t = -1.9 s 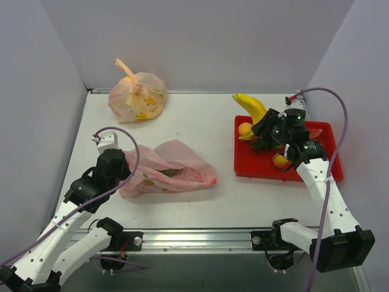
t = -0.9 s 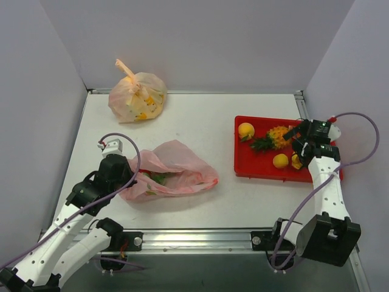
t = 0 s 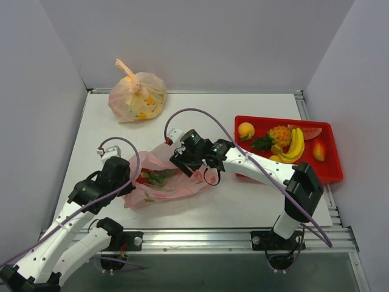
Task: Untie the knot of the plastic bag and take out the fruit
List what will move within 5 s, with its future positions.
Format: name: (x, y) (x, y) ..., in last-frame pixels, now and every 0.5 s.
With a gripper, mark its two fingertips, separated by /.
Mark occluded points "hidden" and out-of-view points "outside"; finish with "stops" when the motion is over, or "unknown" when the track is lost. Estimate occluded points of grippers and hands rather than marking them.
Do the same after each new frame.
pink plastic bag: (169, 174) (177, 167) (181, 175) (176, 178) (180, 174) (180, 169) (180, 166) (176, 170) (179, 179) (179, 179) (175, 179)
red dragon fruit: (146, 176) (154, 169) (163, 174) (161, 173) (163, 172) (161, 167) (160, 164) (163, 168) (165, 171) hidden hidden
green netted melon: (172, 172) (178, 165) (190, 171) hidden (184, 169) (183, 165) (183, 162) hidden hidden hidden hidden
robot's left gripper: (131, 184)/(131, 184) (138, 169)/(138, 169) (142, 180)/(142, 180) (145, 185)/(145, 185) (142, 184)/(142, 184) (143, 169)/(143, 169) (145, 168)/(145, 168) (146, 178)/(146, 178) (146, 182)/(146, 182) (143, 190)/(143, 190) (141, 194)/(141, 194)
robot's right gripper: (184, 169)/(192, 158) (204, 137)/(204, 137) (195, 158)/(211, 149) (178, 194)/(188, 182) (205, 173)/(219, 166) (195, 147)/(213, 141) (187, 156)/(204, 144) (182, 184)/(190, 177) (190, 211)/(195, 201) (177, 194)/(183, 185) (170, 196)/(176, 185)

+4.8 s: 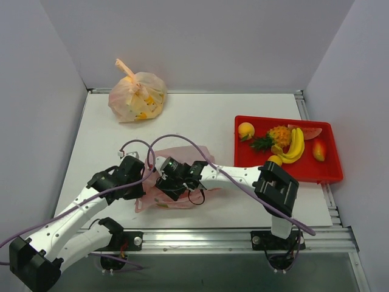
red dragon fruit: hidden hidden (164, 172) (163, 178) (163, 181) (162, 183) (163, 172) (170, 165) (182, 148) (228, 121) (254, 148)
green netted melon: hidden hidden hidden hidden hidden hidden (179, 194) (183, 190) (188, 175) (190, 169) (190, 169)
robot's left gripper: (141, 194)/(141, 194) (142, 194)/(142, 194) (139, 187)/(139, 187) (135, 182)/(135, 182) (138, 176)/(138, 176) (138, 182)/(138, 182) (137, 177)/(137, 177) (138, 178)/(138, 178) (137, 172)/(137, 172) (134, 175)/(134, 175) (136, 176)/(136, 176)
robot's right gripper: (170, 195)/(177, 185) (171, 187)/(171, 187) (176, 187)/(176, 187) (182, 189)/(182, 189) (190, 193)/(190, 192) (171, 196)/(171, 196) (183, 188)/(183, 188) (176, 182)/(177, 182) (182, 180)/(182, 180) (224, 130)/(224, 130) (247, 150)/(249, 150)

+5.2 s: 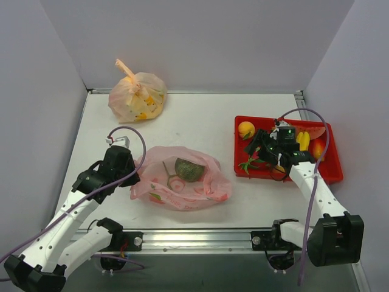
pink plastic bag: (181, 178) (181, 179) (181, 180) (180, 178) (185, 183) (187, 184) (187, 184) (186, 184) (186, 178) (184, 173) (179, 173)
green netted melon: (190, 169) (190, 169) (190, 169) (191, 167) hidden hidden (191, 168) (191, 168) (190, 165) (187, 161) hidden
robot's left gripper: (138, 176)/(138, 176) (139, 178)/(139, 178) (142, 181)/(142, 181) (144, 187)/(144, 187) (152, 195)/(152, 195) (155, 194)/(155, 194) (154, 194)/(154, 194) (153, 194)/(153, 194) (153, 192)/(153, 192) (152, 191)/(152, 191) (145, 181)/(145, 181)
robot's right gripper: (244, 150)/(258, 156) (219, 152)/(239, 145) (173, 191)/(188, 174) (197, 167)/(215, 163) (181, 199)/(193, 185) (194, 208)/(204, 193) (196, 183)/(211, 167) (172, 194)/(183, 186) (172, 185)/(180, 180) (171, 176)/(171, 176) (175, 181)/(175, 181)

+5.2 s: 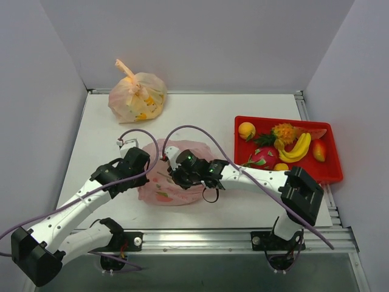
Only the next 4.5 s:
pink plastic bag: (177, 173) (177, 173) (177, 174) (177, 172) (175, 170) (172, 168) (157, 163) (141, 155) (132, 153) (129, 153)
green netted melon: hidden hidden (177, 164) (193, 152) (245, 128) (250, 139) (252, 145) stops
yellow lemon: (281, 169) hidden hidden hidden (281, 169) (281, 169) hidden (291, 170) stops
robot's left gripper: (143, 178)/(143, 178) (139, 179)/(139, 179) (138, 179)/(138, 179) (136, 180)/(136, 180) (133, 179)/(133, 179) (131, 175)/(131, 175) (112, 170)/(112, 170) (96, 176)/(106, 170) (80, 177)/(102, 164) (53, 193)/(77, 180)
robot's right gripper: (175, 182)/(176, 182) (175, 181)/(175, 181) (174, 164)/(174, 163) (196, 132)/(197, 131) (248, 111)/(249, 111) (249, 134)/(249, 134) (254, 149)/(261, 151) (277, 137)/(299, 145) (305, 163)/(331, 171) (309, 180)/(338, 186)

